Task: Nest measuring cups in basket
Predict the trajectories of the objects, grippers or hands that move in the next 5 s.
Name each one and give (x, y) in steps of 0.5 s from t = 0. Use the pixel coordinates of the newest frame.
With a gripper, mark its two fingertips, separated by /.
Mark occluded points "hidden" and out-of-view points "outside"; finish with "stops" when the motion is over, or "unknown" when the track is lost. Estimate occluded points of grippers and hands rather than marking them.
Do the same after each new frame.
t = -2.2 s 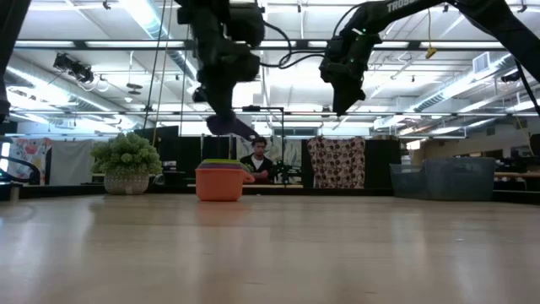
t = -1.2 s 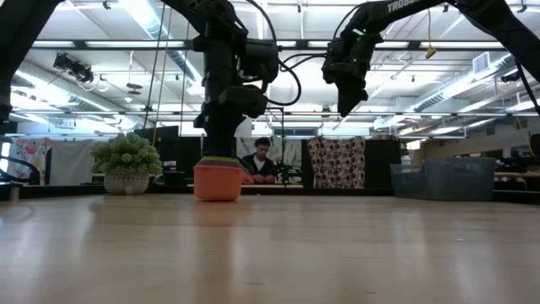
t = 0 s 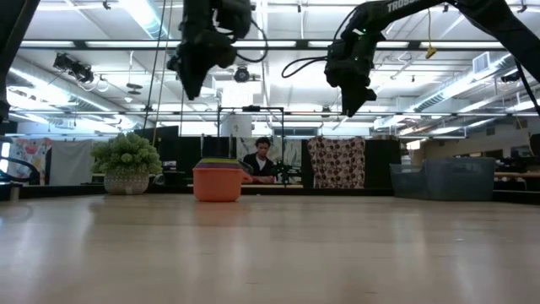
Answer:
robot's left gripper: (191, 101)/(195, 99) (170, 89)/(173, 87) (182, 85)/(185, 81) (174, 88)/(178, 84) (175, 87)/(179, 82) (174, 83)/(179, 79) (176, 82)/(180, 77) (176, 82)/(180, 77) (176, 82)/(180, 77) (172, 85)/(178, 82) (162, 107)/(167, 104)
robot's right gripper: (343, 110)/(349, 115) (335, 87)/(337, 97) (333, 64)/(329, 73) (332, 60)/(327, 69) (328, 60)/(325, 69) (319, 59)/(318, 68) (304, 55)/(302, 63) (261, 34)/(262, 40) (274, 56)/(274, 62) (270, 57)/(273, 65) (247, 39)/(250, 47)

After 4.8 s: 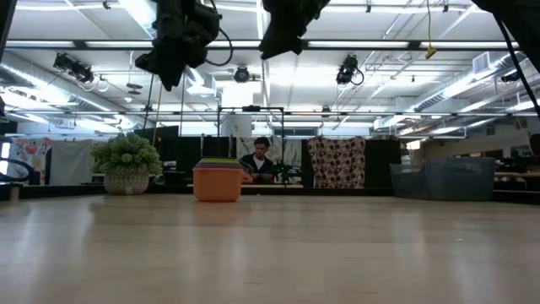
robot's left gripper: (168, 89)/(174, 86) (172, 112)/(178, 108) (173, 114)/(180, 112) (177, 115)/(185, 112) (177, 116)/(195, 109) (183, 112)/(203, 101) (180, 129)/(200, 118) (192, 153)/(211, 141) (195, 162)/(214, 153) (196, 171)/(215, 162) (202, 178)/(221, 170)
robot's right gripper: (261, 51)/(263, 59) (234, 21)/(238, 28) outside outside outside (235, 20)/(239, 29) (245, 35)/(249, 43) (245, 35)/(249, 43) (245, 35)/(250, 44) (261, 52)/(265, 59) (262, 52)/(265, 60)

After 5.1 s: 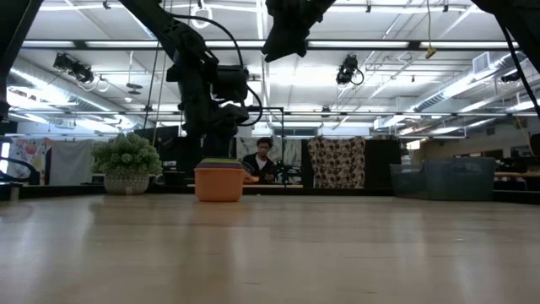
robot's right gripper: (263, 52)/(266, 60) (264, 54)/(267, 62) (278, 61)/(280, 69) (324, 70)/(322, 79) (301, 67)/(300, 76) (327, 70)/(324, 79) (305, 68)/(303, 76) (284, 63)/(283, 70) (243, 32)/(245, 38) outside outside

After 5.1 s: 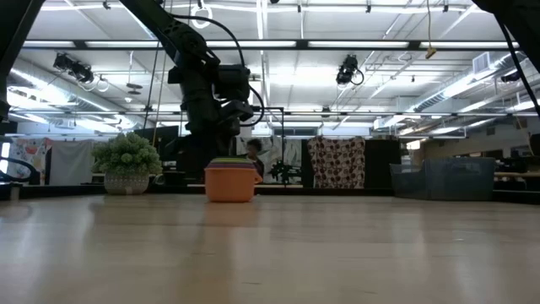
robot's left gripper: (210, 180)/(221, 175) (210, 180)/(220, 175) (210, 180)/(221, 175) (211, 179)/(220, 176) (218, 179)/(225, 175) stops
robot's right gripper: outside outside outside outside outside outside outside outside outside (237, 21)/(240, 27) (261, 51)/(262, 57)

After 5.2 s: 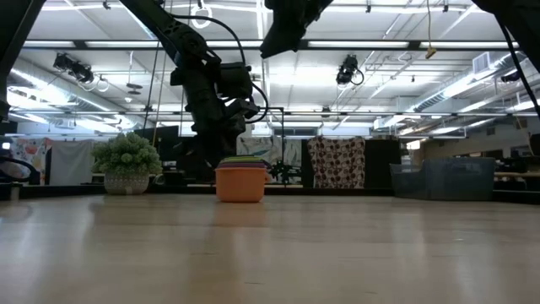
robot's right gripper: (261, 51)/(262, 57) (258, 48)/(260, 55) (257, 47)/(259, 54) (276, 60)/(276, 66) (297, 88)/(296, 95) (289, 129)/(291, 139) (290, 159)/(294, 169) (261, 138)/(270, 154) (247, 144)/(262, 158) (246, 148)/(262, 162) (251, 153)/(265, 165)

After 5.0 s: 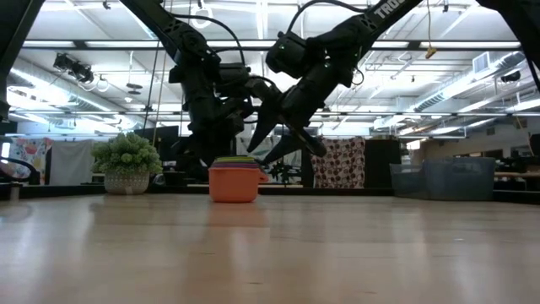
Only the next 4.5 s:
orange measuring cup with nested colorful cups: (235, 179) (235, 179) (235, 179) (233, 179) (232, 179) (228, 179) (224, 179) stops
robot's right gripper: (251, 153)/(265, 165) (264, 165)/(280, 175) (245, 149)/(263, 164) (243, 156)/(260, 175) (243, 156)/(259, 176) (244, 155)/(259, 174) (236, 158)/(250, 179) (235, 160)/(248, 179) (234, 158)/(246, 176) (234, 157)/(246, 175)

